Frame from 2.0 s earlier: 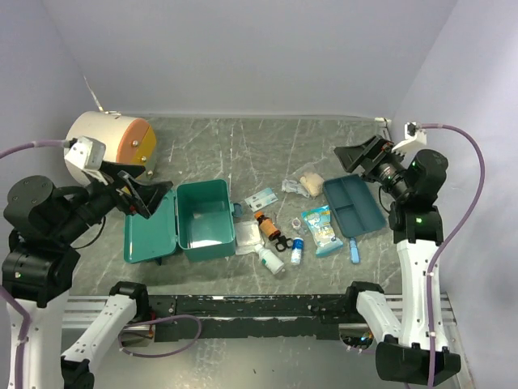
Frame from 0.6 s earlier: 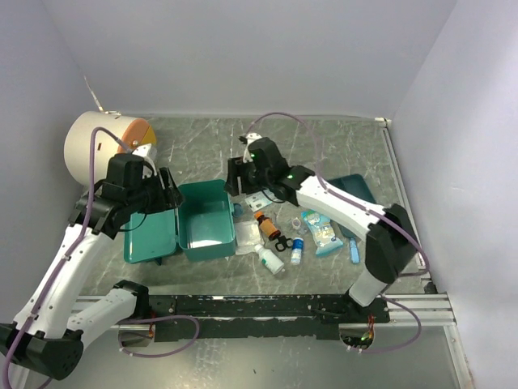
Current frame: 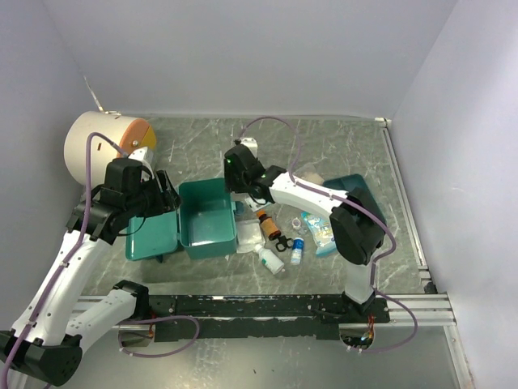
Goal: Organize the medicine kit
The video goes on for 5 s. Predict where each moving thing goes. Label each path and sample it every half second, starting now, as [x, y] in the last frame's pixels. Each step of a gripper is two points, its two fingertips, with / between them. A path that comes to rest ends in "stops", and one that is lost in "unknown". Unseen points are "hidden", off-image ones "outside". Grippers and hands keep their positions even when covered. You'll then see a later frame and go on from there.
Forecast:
green medicine box with hinged lid: [185, 220] [198, 201] [208, 191] [208, 191] [208, 191] [208, 191] [208, 191] [206, 191] stops
brown bottle with orange cap: [269, 225] [275, 223] [276, 223] [276, 223] [276, 223] [276, 218] [280, 194] [249, 161] [241, 167] [235, 175] [232, 182]
robot's left gripper: [164, 204]/[182, 200] [164, 204]/[181, 200] [163, 206]/[183, 201] [169, 198]/[191, 195] [172, 196]/[192, 193] [171, 197]/[191, 194] [164, 198]/[183, 193] [154, 190]/[176, 187] [154, 176]/[175, 171] [162, 159]/[183, 155] [153, 149]/[174, 144]
robot's right gripper: [228, 184]/[242, 183] [247, 175]/[262, 179] [248, 171]/[268, 177] [273, 205]/[290, 207] [272, 225]/[285, 225] [271, 223]/[282, 222] [276, 201]/[287, 200] [245, 167]/[256, 164] [228, 177]/[238, 171] [231, 186]/[238, 178] [232, 189]/[238, 180]

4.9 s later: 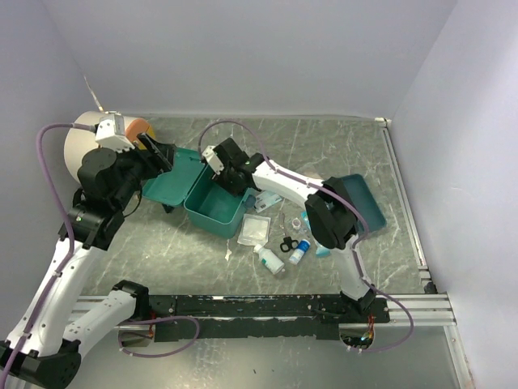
white bottle with green label: [270, 259] [270, 259] [270, 259] [270, 259] [270, 259] [270, 259] [270, 259] [270, 259] [271, 258] [273, 249] [279, 223]
robot's left gripper: [153, 150]/[174, 145] [154, 147]/[175, 141] [157, 147]/[178, 142] [157, 142]/[179, 137] [161, 141]/[186, 139] [162, 161]/[184, 159] [167, 168]/[187, 165] [168, 173]/[187, 168] [169, 171]/[188, 165] [169, 170]/[188, 165] [164, 173]/[184, 168]
robot's right gripper: [231, 190]/[237, 181] [238, 191]/[244, 181] [238, 192]/[245, 180] [233, 185]/[242, 173] [244, 167]/[263, 161] [264, 240]/[284, 237] [260, 252]/[276, 248] [262, 259]/[277, 254] [265, 261]/[276, 255] [267, 249]/[279, 245] [273, 220]/[286, 218]

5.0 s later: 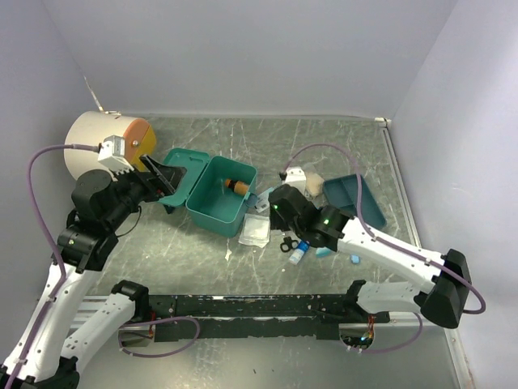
white bottle with green label: [279, 221] hidden [231, 171] [230, 178] [230, 188] [229, 195] stops
robot's left gripper: [164, 173]/[184, 168] [161, 163]/[182, 155] [153, 159]/[175, 150] [140, 164]/[162, 153] [139, 166]/[161, 154] [139, 166]/[161, 154] [139, 166]/[162, 154] [139, 166]/[162, 154] [149, 157]/[174, 152] [170, 159]/[192, 161] [180, 160]/[199, 159]
robot's right gripper: [272, 215]/[285, 214] [234, 172]/[247, 167] [223, 171]/[232, 162] [226, 188]/[233, 179] [229, 200]/[234, 191] [232, 204]/[237, 194] [232, 201]/[240, 187] [233, 193]/[240, 181] [229, 170]/[244, 162] [280, 202]/[295, 206] [314, 209]/[327, 211]

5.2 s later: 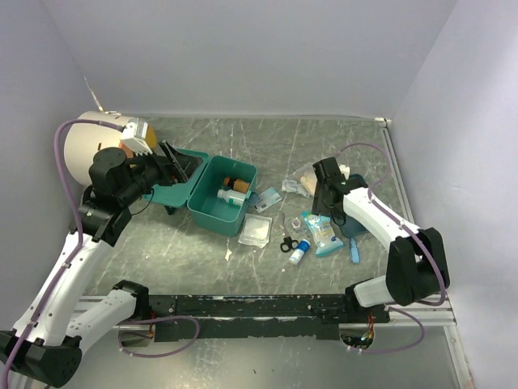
blue cotton packet: [322, 231] [321, 233] [320, 233] [316, 227] [313, 220] [315, 209] [315, 195] [272, 168] [232, 159] [221, 173] [218, 188]
robot's left gripper: [182, 160]/[201, 159] [185, 159]/[203, 156] [186, 158]/[203, 155] [189, 159]/[206, 157] [192, 162]/[208, 160] [192, 163]/[208, 161] [188, 165]/[205, 163] [172, 170]/[192, 168] [155, 157]/[178, 155] [154, 160]/[177, 152] [167, 158]/[188, 150]
robot's right gripper: [319, 213]/[333, 216] [318, 227]/[332, 231] [314, 228]/[325, 231] [313, 200]/[320, 202] [317, 212]/[324, 214] [318, 214]/[319, 214] [319, 185]/[320, 186] [283, 158]/[284, 158] [229, 149]/[229, 149] [220, 164]/[220, 164] [224, 185]/[225, 185]

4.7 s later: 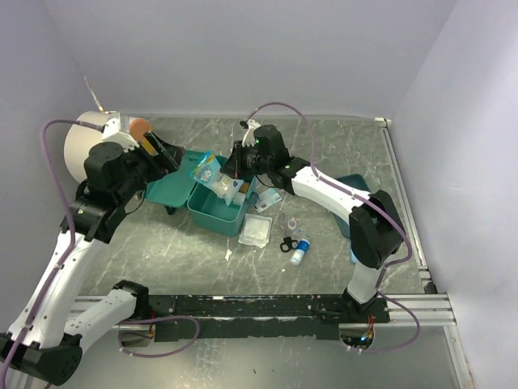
blue cotton packet: [217, 177] [219, 193] [215, 202] [216, 205] [217, 206] stops
robot's left gripper: [161, 157]/[183, 149] [168, 158]/[189, 149] [171, 158]/[192, 150] [172, 158]/[193, 150] [173, 157]/[194, 149] [165, 154]/[187, 146] [164, 153]/[186, 145] [164, 152]/[187, 145] [179, 158]/[200, 154] [183, 161]/[203, 157] [184, 161]/[204, 158]
robot's right gripper: [220, 171]/[221, 170] [225, 189]/[226, 189] [220, 199]/[221, 199] [220, 204]/[221, 204] [214, 200]/[222, 196] [210, 209]/[217, 206] [209, 208]/[217, 205] [224, 179]/[239, 177] [263, 211]/[280, 214] [263, 220]/[274, 224] [265, 228]/[272, 231]

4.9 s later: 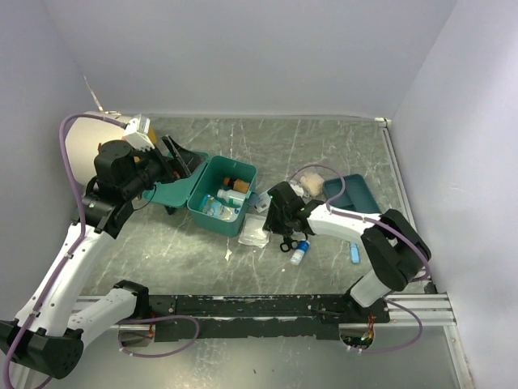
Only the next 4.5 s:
white gauze packet: [255, 230] [259, 223] [266, 214] [259, 188] [237, 188] [228, 190] [227, 192] [226, 196] [224, 202] [222, 209]
robot's left gripper: [183, 161]/[203, 157] [186, 162]/[205, 158] [192, 168]/[210, 163] [211, 175]/[226, 171] [221, 184]/[234, 183] [223, 189]/[225, 189] [220, 191]/[221, 191] [221, 195]/[224, 195] [220, 203]/[226, 202] [205, 201]/[220, 199]
robot's right gripper: [264, 228]/[273, 230] [267, 227]/[268, 228] [279, 211]/[279, 211] [277, 180]/[278, 180] [247, 182]/[247, 182] [235, 185]/[239, 182] [258, 169]/[271, 168] [262, 175]/[275, 176] stops

